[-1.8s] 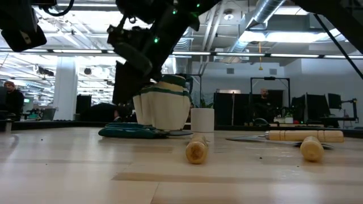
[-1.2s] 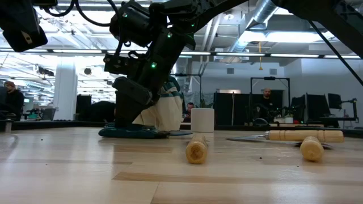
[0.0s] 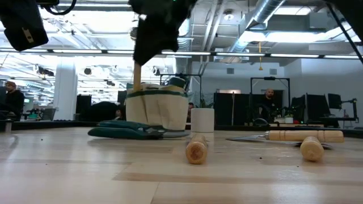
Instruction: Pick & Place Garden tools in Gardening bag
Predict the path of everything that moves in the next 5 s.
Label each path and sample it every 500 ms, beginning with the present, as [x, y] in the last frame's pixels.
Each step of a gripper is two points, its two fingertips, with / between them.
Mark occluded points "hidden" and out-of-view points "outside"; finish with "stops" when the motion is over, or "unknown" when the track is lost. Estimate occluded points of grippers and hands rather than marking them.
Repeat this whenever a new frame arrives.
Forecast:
robot's left gripper: [44, 29]/[44, 29] [45, 30]/[45, 29] [45, 30]/[45, 30] [45, 30]/[45, 30] [46, 29]/[46, 29] [47, 28]/[47, 28] [47, 27]/[47, 26] [49, 28]/[49, 28] [50, 27]/[50, 27] stops
robot's right gripper: [136, 62]/[140, 64] [181, 47]/[182, 49] [169, 73]/[171, 73] [163, 44]/[163, 45] [179, 73]/[179, 73] [171, 78]/[171, 78] [162, 85]/[162, 85] [182, 62]/[182, 62] [177, 79]/[177, 79] [169, 89]/[169, 89] [170, 53]/[170, 53]

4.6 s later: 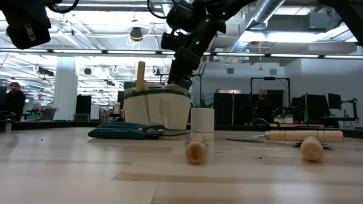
cream and green canvas gardening bag: [157, 106] [157, 106] [157, 106] [155, 106] [150, 106] [150, 106] [154, 105] stops
robot's right gripper: [168, 88]/[168, 88] [173, 54]/[173, 54] [178, 87]/[178, 87] [171, 86]/[171, 86] [163, 99]/[163, 99] [162, 98]/[162, 98] [158, 75]/[158, 75] [162, 78]/[162, 78] [166, 38]/[166, 38] [164, 76]/[164, 76] [161, 84]/[161, 84]

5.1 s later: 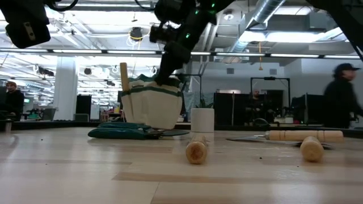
green-handled pruning shears: [136, 131] [136, 131] [136, 131] [136, 131] [135, 131] [129, 129] [141, 49] [153, 31] [151, 42] [149, 53] [146, 58]
robot's left gripper: [48, 21]/[48, 21] [48, 23]/[48, 22] [50, 24]/[49, 22] [47, 28]/[41, 13] [39, 27]/[31, 8] [33, 25]/[25, 6] [29, 24]/[19, 3] stops
robot's right gripper: [159, 85]/[159, 85] [157, 87]/[157, 87] [154, 44]/[155, 47] [120, 94]/[129, 94] [111, 122]/[120, 119] [124, 134]/[126, 134] [136, 50]/[139, 51] [155, 24]/[158, 26] [151, 44]/[155, 46] [153, 51]/[156, 51] [145, 49]/[148, 48]

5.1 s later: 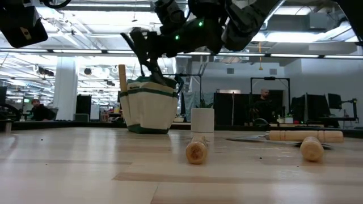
green-handled pruning shears: [145, 59] [143, 68] [142, 77] [143, 81] [146, 83] [149, 84] [150, 85] [152, 86] stops
robot's left gripper: [31, 25]/[21, 5] [32, 25]/[21, 5] [31, 25]/[21, 5] [32, 25]/[21, 5] [33, 25]/[22, 5] [35, 25]/[25, 6] [39, 26]/[30, 7] [64, 30]/[61, 15] [84, 35]/[87, 19] [93, 34]/[94, 31] [93, 33]/[93, 32]
robot's right gripper: [144, 50]/[147, 50] [134, 61]/[137, 60] [139, 64]/[143, 63] [136, 63]/[146, 61] [139, 59]/[154, 56] [150, 62]/[152, 61] [148, 46]/[160, 43] [199, 22]/[212, 27] [212, 76]/[223, 76] [181, 80]/[182, 80] [175, 84]/[175, 84]

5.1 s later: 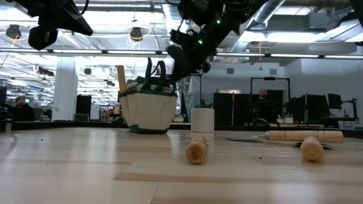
green-handled pruning shears: [153, 86] [148, 85] [143, 85] stops
narrow trowel with wooden handle: [287, 137] [287, 137] [287, 137] [287, 137] [287, 137] [286, 137] [279, 137] [272, 137] [267, 137] stops
wide trowel with wooden handle: [311, 148] [311, 148] [311, 148] [311, 148] [311, 148] [309, 148] [297, 148] [285, 148] [276, 148] stops
robot's left gripper: [92, 32]/[93, 32] [91, 32]/[91, 32] [91, 31]/[91, 31] [91, 31]/[91, 31] [92, 32]/[92, 31] [90, 33]/[91, 29] [88, 31]/[90, 27] [88, 31]/[89, 27] [88, 30]/[89, 26] [88, 29]/[89, 25] outside
robot's right gripper: [170, 84]/[170, 84] [148, 59]/[148, 59] [187, 55]/[187, 55] [251, 87]/[252, 88] [299, 102]/[271, 96] [285, 118]/[257, 109] [311, 132]/[281, 124] [280, 124]/[251, 115] [272, 117]/[245, 111] [282, 117]/[250, 110] [271, 42]/[269, 43]

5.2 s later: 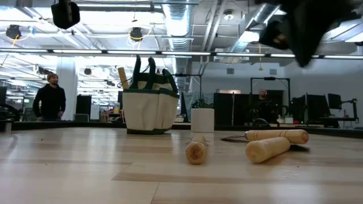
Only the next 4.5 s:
narrow trowel with wooden handle: [267, 137] [249, 136] [232, 135] [214, 134] stops
wide trowel with wooden handle: [276, 148] [267, 147] [258, 145] [248, 144] stops
robot's left gripper: outside outside outside outside outside outside outside [147, 16]/[147, 16] [172, 68]/[172, 68] [194, 98]/[194, 98]
robot's right gripper: [300, 66]/[300, 67] [327, 144]/[327, 144] [249, 141]/[249, 141] [211, 103]/[211, 103] [212, 106]/[203, 104] [224, 117]/[208, 113] [221, 107]/[207, 103] [243, 13]/[242, 14] outside outside

